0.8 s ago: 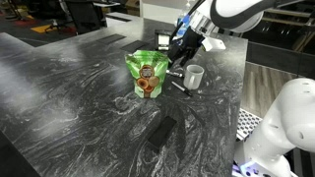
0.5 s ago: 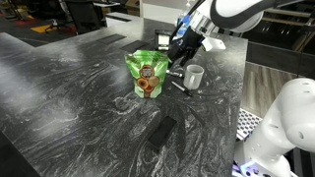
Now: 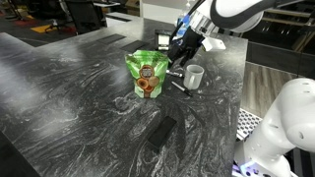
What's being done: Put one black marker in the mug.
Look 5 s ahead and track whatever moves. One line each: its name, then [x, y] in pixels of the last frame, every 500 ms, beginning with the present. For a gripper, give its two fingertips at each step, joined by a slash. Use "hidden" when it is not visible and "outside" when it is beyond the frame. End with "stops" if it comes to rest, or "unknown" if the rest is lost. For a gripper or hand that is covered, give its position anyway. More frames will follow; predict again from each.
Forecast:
robot gripper: [181, 66]/[169, 66] [174, 63]/[171, 59] [176, 63]/[176, 57] [179, 63]/[181, 56] [179, 64]/[183, 56] [179, 65]/[185, 56] [178, 66]/[184, 57] [173, 70]/[180, 62] [169, 74]/[176, 65] [167, 77]/[174, 68] [168, 76]/[171, 70]

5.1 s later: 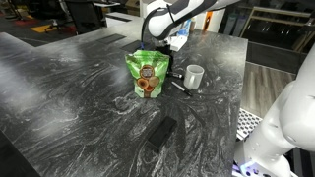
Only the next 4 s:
white marker with black cap: [174, 74] [175, 74] [175, 65] [180, 62] [185, 59] [190, 58] [189, 65] [186, 68] [187, 71]
white mug: [193, 77] [195, 79] [195, 79] [195, 79] [195, 79] [195, 79] [193, 78] [187, 75] [187, 74]
robot gripper: [168, 76]/[170, 70] [168, 74]/[169, 71] [168, 63]/[169, 60] [174, 59]/[175, 56] [179, 54]/[181, 52] [184, 52]/[185, 51] [184, 59]/[186, 57] [181, 62]/[184, 59] [179, 63]/[185, 60]

